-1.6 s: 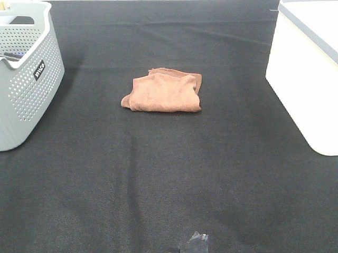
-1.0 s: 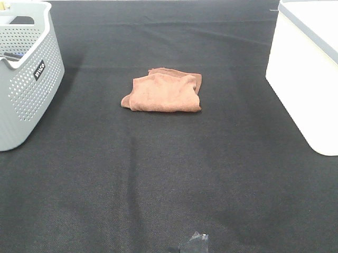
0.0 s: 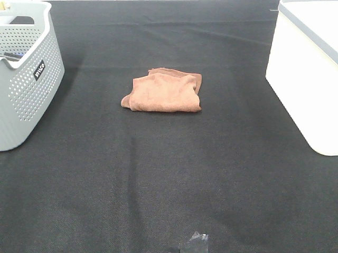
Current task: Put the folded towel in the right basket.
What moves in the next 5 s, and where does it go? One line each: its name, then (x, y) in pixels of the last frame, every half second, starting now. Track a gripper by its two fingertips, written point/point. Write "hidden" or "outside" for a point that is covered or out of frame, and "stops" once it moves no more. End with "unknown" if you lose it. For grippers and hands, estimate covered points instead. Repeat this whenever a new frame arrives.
folded orange towel: (164, 92) (164, 92) (164, 92) (164, 92) (164, 92) (164, 92) (164, 92) (164, 92) (164, 92) (164, 92) (157, 95)
black robot gripper: outside outside outside outside outside outside outside outside (185, 76)/(213, 93) (182, 79)/(209, 94) (148, 84)/(173, 95)

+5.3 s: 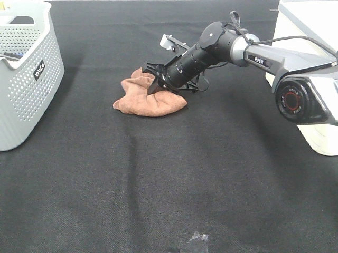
folded orange towel: (149, 96) (163, 88) (184, 9) hidden hidden hidden hidden hidden hidden hidden hidden
black robot gripper: (148, 94)/(153, 95) (158, 78)/(163, 78) outside outside outside outside outside outside outside outside outside

